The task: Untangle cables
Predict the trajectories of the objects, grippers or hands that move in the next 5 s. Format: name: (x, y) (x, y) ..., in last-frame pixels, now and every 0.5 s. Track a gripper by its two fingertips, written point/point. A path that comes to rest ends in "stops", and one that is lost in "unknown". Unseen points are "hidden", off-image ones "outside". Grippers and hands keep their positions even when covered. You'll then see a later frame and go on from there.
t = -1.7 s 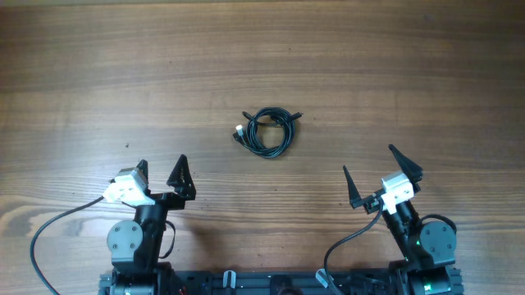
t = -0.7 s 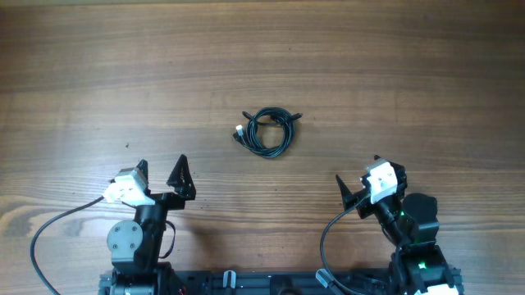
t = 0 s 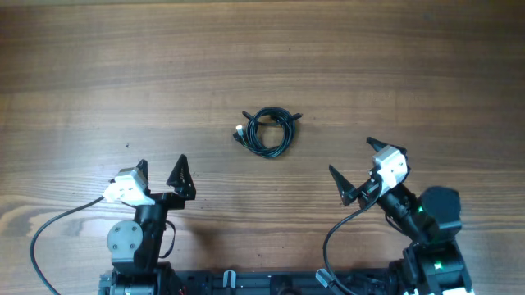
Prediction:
black cable bundle: (268, 132) (268, 132) (268, 132) (268, 132) (268, 130) (266, 126) (264, 119) (263, 113) (259, 105) (255, 93) (261, 91)
robot's left gripper: (146, 161)/(182, 156) (143, 157)/(180, 148) (152, 98)/(190, 80) (226, 94)/(258, 93) (256, 106)/(275, 113) (257, 120)/(258, 121) (246, 98)/(247, 98) (250, 110)/(251, 110) (247, 109)/(248, 109) (225, 99)/(226, 98) (252, 85)/(253, 85)
robot's right gripper: (331, 167)/(367, 140) (329, 154)/(364, 127) (320, 125)/(350, 99) (320, 97)/(349, 85) (327, 100)/(358, 93) (329, 96)/(361, 93) (286, 95)/(309, 89) (278, 106)/(294, 97) (283, 100)/(284, 99) (306, 99)/(306, 99) (289, 98)/(315, 94)

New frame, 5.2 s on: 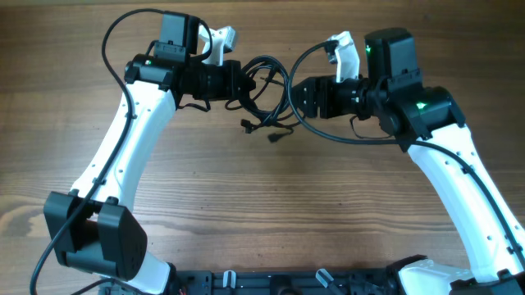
black cable bundle: (265, 93) (249, 84) (253, 98) (253, 97) (258, 96) (269, 93) (270, 88) (266, 83) (262, 78) (261, 75) (254, 76)
robot's left gripper: (252, 85)/(253, 85) (237, 101)/(237, 100) (252, 115)/(252, 115) (223, 105)/(223, 104) (245, 98)/(246, 98) (250, 98)/(250, 98) (243, 77)/(244, 77) (228, 87)/(229, 86) (254, 97)/(254, 96) (256, 101)/(256, 100) (256, 102)/(256, 101)
robot's right gripper: (289, 94)/(310, 91) (267, 101)/(285, 98) (256, 118)/(264, 109) (287, 115)/(287, 115) (281, 62)/(281, 62) (258, 33)/(258, 33) (257, 62)/(258, 62) (262, 88)/(298, 83) (257, 107)/(282, 99) (266, 91)/(292, 80) (271, 85)/(273, 84)

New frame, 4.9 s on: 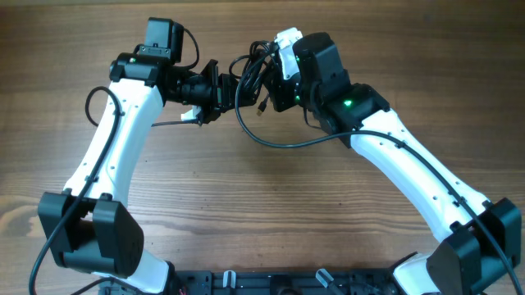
black cable bundle: (256, 72) (245, 94) (244, 109) (263, 109) (263, 103) (262, 116) (260, 134) (260, 142) (255, 142) (257, 125) (260, 111)
robot's left gripper: (256, 101)/(256, 100) (232, 105)/(232, 104) (227, 88)/(227, 88) (263, 89)/(263, 89) (270, 84)/(270, 84) (255, 70)/(256, 69) (245, 116)/(284, 115) (244, 126)/(269, 127) (258, 148)/(272, 151) (267, 114)/(268, 114) (272, 116)/(272, 116)
robot's right gripper: (265, 79)/(275, 75) (296, 128)/(299, 128) (277, 126)/(304, 114) (272, 103)/(272, 103) (262, 107)/(262, 107) (275, 96)/(287, 95) (343, 84)/(365, 89) (348, 83)/(373, 89) (348, 84)/(372, 90) (299, 86)/(320, 84) (268, 95)/(278, 91)

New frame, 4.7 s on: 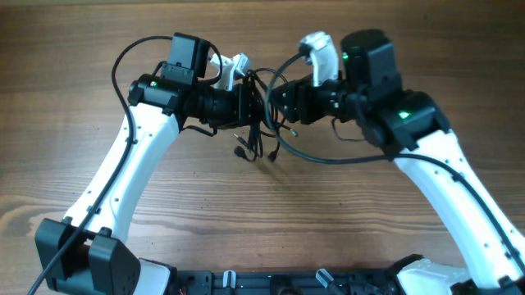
black cable bundle: (261, 113) (259, 110) (256, 106) (275, 123) (274, 125) (268, 115) (267, 116) (266, 117) (265, 115) (261, 118) (261, 122)
robot's left gripper: (268, 114)/(268, 114) (271, 112)/(271, 112) (191, 86)/(191, 86) (214, 120)/(229, 113) (233, 95)/(255, 89) (269, 79)/(275, 79) (270, 88)/(271, 88) (194, 68)/(194, 68) (198, 91)/(198, 91) (220, 108)/(225, 106) (222, 101)/(222, 101)
robot's right gripper: (270, 95)/(291, 87) (293, 93)/(293, 93) (326, 100)/(327, 101) (320, 91)/(321, 91) (280, 79)/(280, 79) (275, 87)/(275, 87) (326, 90)/(327, 90) (350, 79)/(350, 79) (301, 93)/(303, 93) (272, 87)/(272, 87) (277, 91)/(277, 91)

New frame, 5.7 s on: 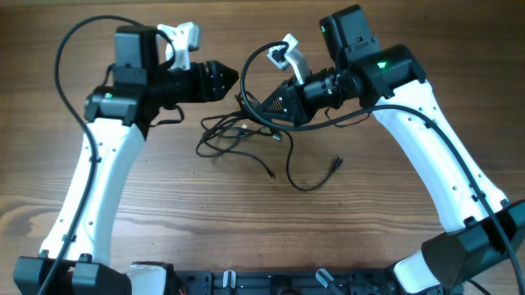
black cable bundle: (254, 139) (261, 160) (269, 141) (271, 127) (271, 127) (272, 137) (284, 148) (287, 150) (286, 150) (284, 140) (271, 114)
robot's left gripper: (215, 77)/(237, 76) (219, 111)/(237, 122) (225, 107)/(239, 117) (266, 83)/(271, 84) (236, 100)/(236, 100) (223, 72)/(223, 72) (240, 126)/(254, 115) (248, 131)/(271, 124) (262, 139)/(272, 133) (271, 126)/(271, 126) (258, 85)/(258, 85)
robot's right gripper: (259, 112)/(259, 112) (258, 117)/(258, 116) (260, 110)/(260, 110) (251, 108)/(252, 108) (273, 100)/(273, 100) (304, 95)/(304, 95) (295, 92)/(307, 93) (293, 91)/(318, 92) (322, 83)/(347, 88) (322, 84)/(347, 88) (281, 84)/(298, 80)

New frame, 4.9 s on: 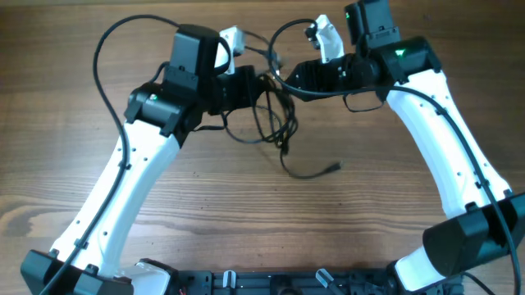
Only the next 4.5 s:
black cable bundle: (273, 113) (264, 117) (268, 113) (270, 109) (270, 113) (273, 120) (276, 127) (279, 134) (270, 133) (269, 123)
robot's left gripper: (263, 85)/(263, 85) (252, 75)/(252, 75) (248, 77)/(252, 72) (233, 85)/(251, 75) (236, 90)/(258, 86) (246, 99)/(246, 99) (228, 99)/(228, 99) (245, 105)/(245, 105) (245, 98)/(245, 98) (230, 100)/(231, 100)
robot's right gripper: (284, 87)/(302, 83) (268, 98)/(283, 89) (279, 88)/(280, 87) (285, 93)/(286, 93) (283, 98)/(284, 97) (273, 96)/(274, 96) (355, 75)/(357, 76) (299, 91)/(326, 76) (258, 110)/(274, 89) (269, 96)/(270, 95)

